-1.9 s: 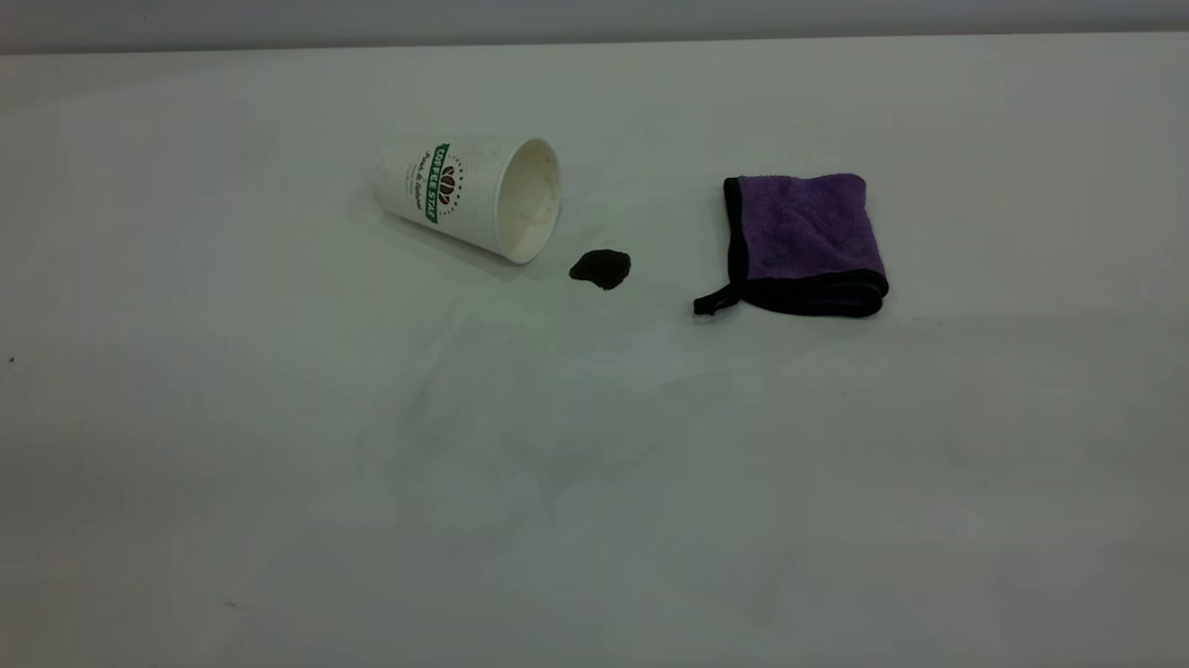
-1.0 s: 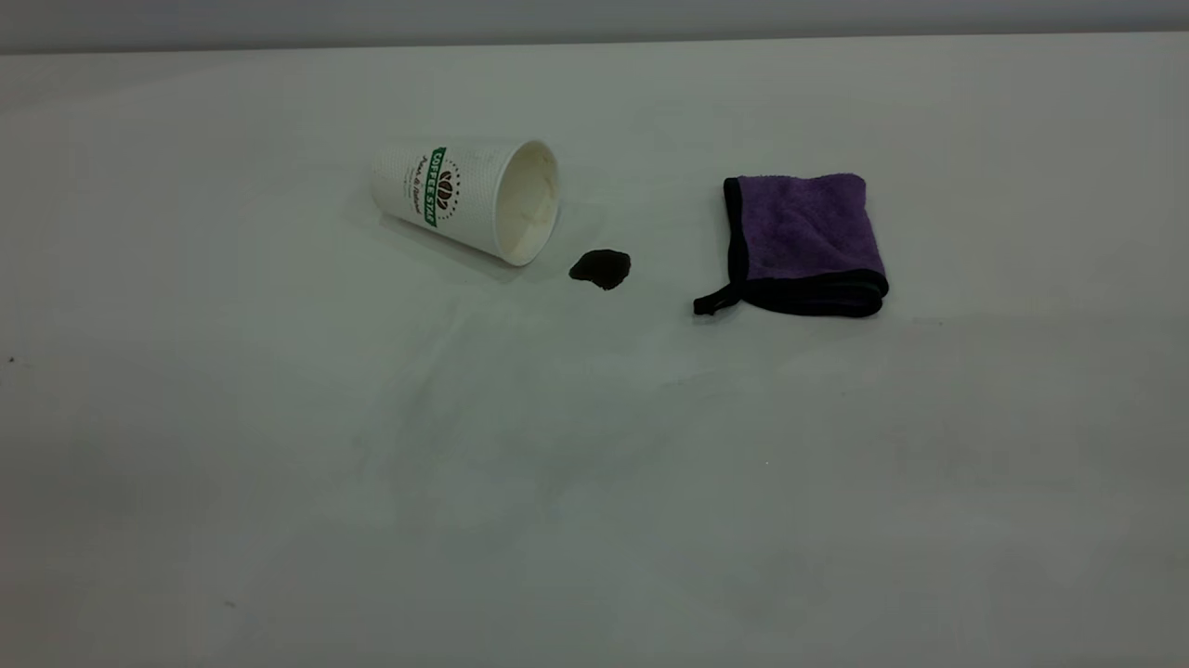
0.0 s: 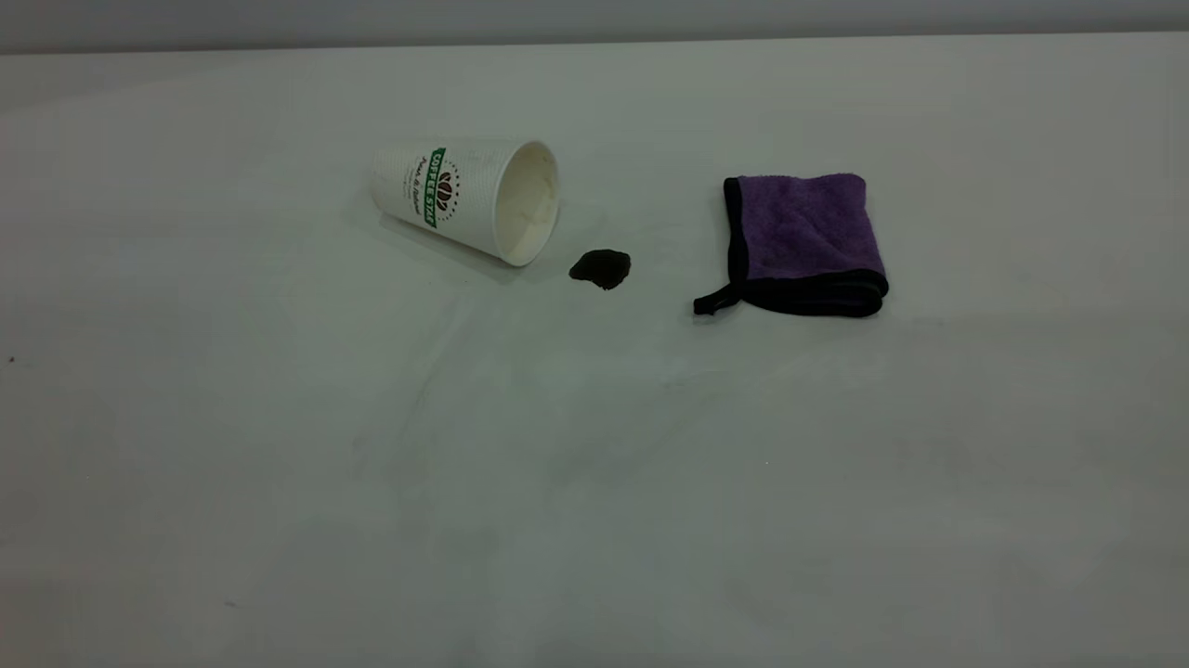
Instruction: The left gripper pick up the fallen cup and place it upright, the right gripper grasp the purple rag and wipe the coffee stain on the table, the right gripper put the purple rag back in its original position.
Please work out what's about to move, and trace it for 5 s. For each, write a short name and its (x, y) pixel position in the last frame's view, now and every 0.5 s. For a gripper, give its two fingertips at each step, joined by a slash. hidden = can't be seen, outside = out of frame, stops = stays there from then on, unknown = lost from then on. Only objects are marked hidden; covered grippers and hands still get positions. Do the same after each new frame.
white paper cup: (472, 199) (472, 199) (472, 199) (472, 199) (470, 198) (460, 196) (437, 188) (429, 182) (408, 168) (400, 165) (413, 174)
robot's left gripper: outside outside (331, 114)/(421, 143) (448, 67)/(527, 112) (472, 101)/(546, 140) (463, 137)/(531, 178) (442, 150)/(464, 165) (394, 100)/(396, 101) (344, 132)/(346, 132) (360, 143)/(361, 143) (365, 149)/(367, 149)

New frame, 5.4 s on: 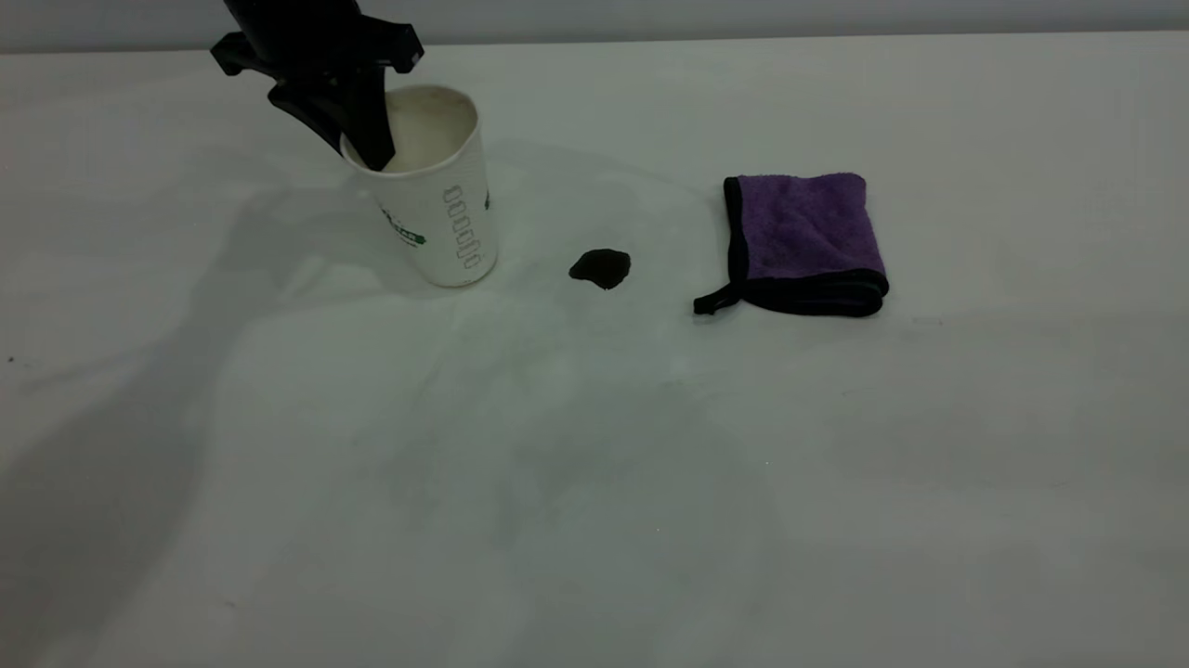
robot's left gripper: (362, 166)/(376, 167) (356, 151)/(410, 152) outside outside outside outside outside outside outside outside outside

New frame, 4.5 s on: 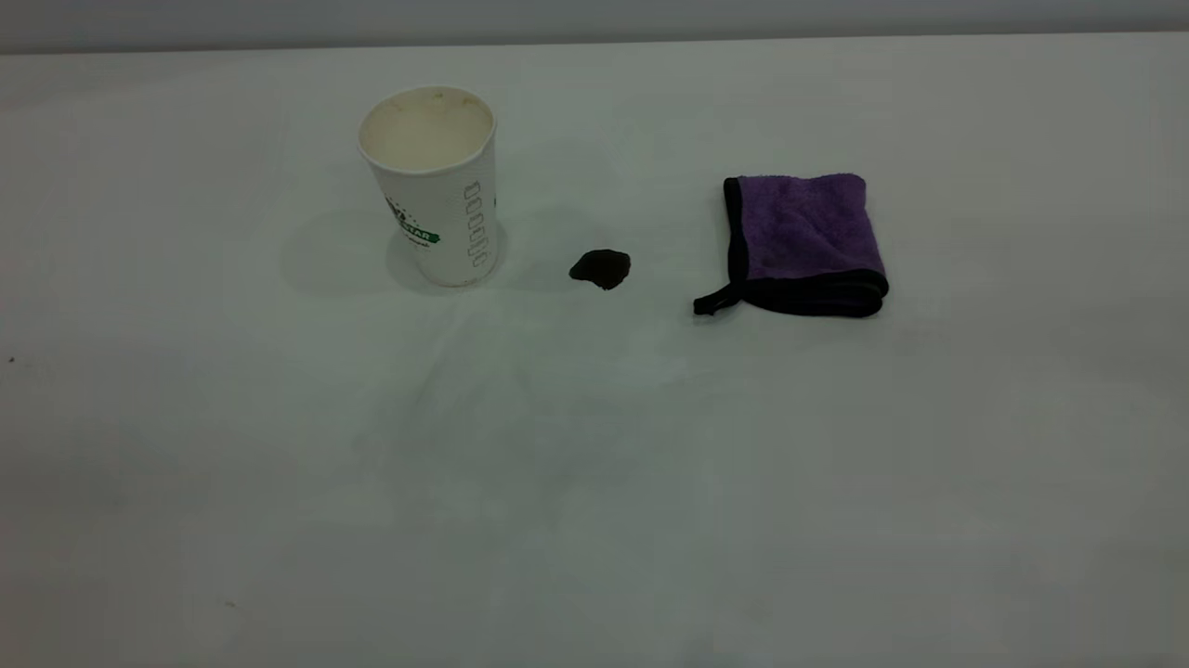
purple rag with black trim: (804, 245) (804, 245) (804, 245) (804, 245) (804, 245) (789, 243) (681, 238) (625, 266) (583, 300) (569, 334) (573, 367)
robot's right gripper: outside outside (908, 124)/(971, 112) (843, 182)/(902, 167) (800, 219)/(852, 206) (810, 237)/(817, 235) (697, 229)/(701, 228) (617, 245)/(621, 243) (585, 293)/(589, 291) (586, 324)/(591, 323) (590, 379)/(596, 378)

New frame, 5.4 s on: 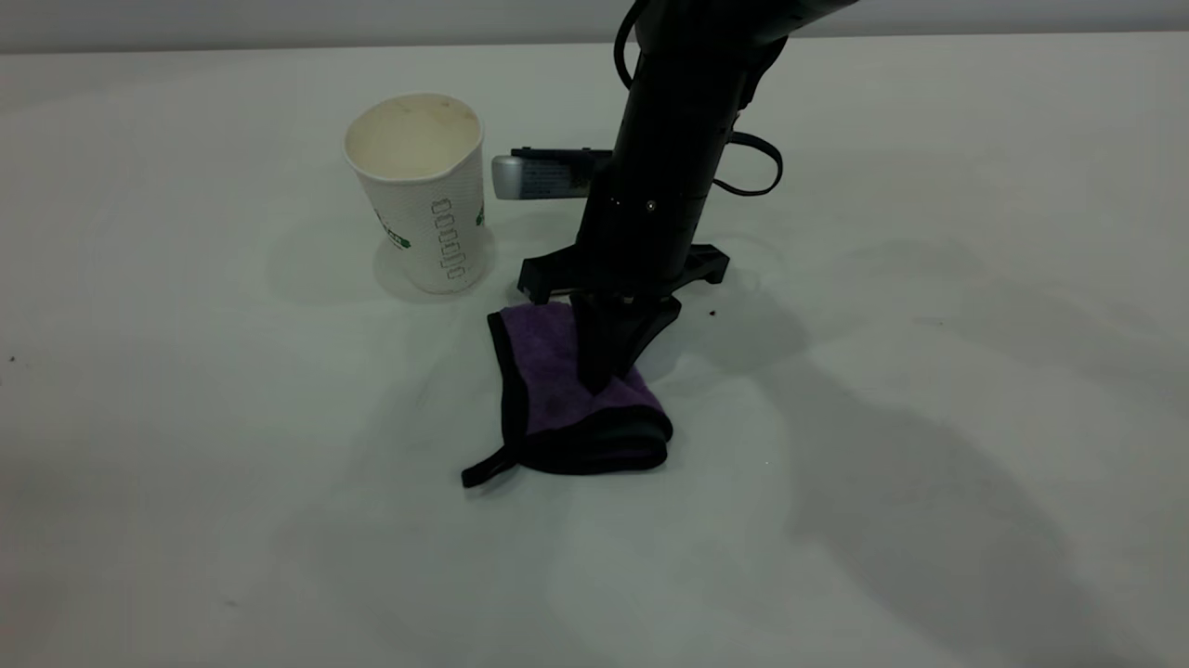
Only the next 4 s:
purple rag with black trim: (576, 393) (747, 299) (843, 262) (856, 260) stops
robot's right gripper: (596, 373)/(602, 372) (769, 285)/(776, 285) (873, 253)/(891, 253) (839, 65)/(877, 69) outside outside outside outside outside

